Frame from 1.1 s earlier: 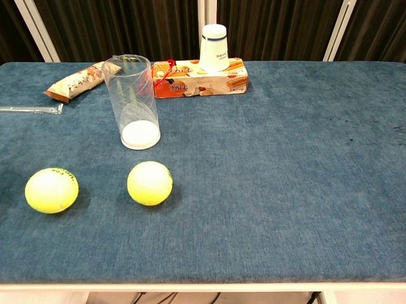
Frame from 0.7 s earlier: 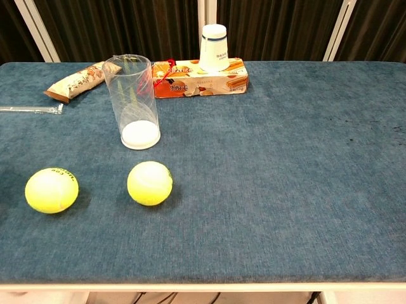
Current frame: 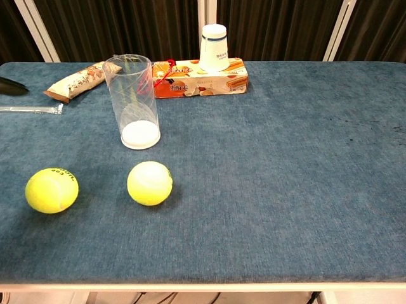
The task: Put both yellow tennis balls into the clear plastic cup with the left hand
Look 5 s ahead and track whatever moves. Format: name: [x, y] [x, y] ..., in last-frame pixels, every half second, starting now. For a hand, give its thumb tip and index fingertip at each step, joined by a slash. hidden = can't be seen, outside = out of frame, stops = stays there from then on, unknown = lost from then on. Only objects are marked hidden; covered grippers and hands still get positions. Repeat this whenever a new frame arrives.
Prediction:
yellow tennis ball: [52, 191] [52, 191] [51, 185] [49, 139] [79, 34] [119, 38] [127, 79] [135, 125] stops
left robot hand: [0, 168]/[27, 91] [38, 210]/[78, 131] [47, 208]/[76, 161] [49, 163]/[67, 118] [82, 60]/[89, 11] [121, 59]/[130, 15] [123, 64]/[127, 22] [125, 95]/[141, 33] [129, 165]/[181, 88] [129, 208]/[171, 153] [136, 213]/[166, 172]

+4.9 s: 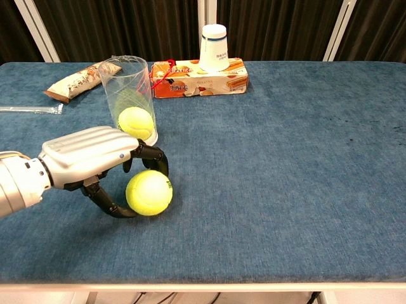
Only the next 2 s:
yellow tennis ball: [149, 193] [152, 182] [124, 56] [111, 27] [110, 37]
left robot hand: [135, 215]/[166, 174] [140, 205]/[167, 162] [117, 88]/[136, 28] [107, 51]/[119, 5] [105, 61]/[118, 15]

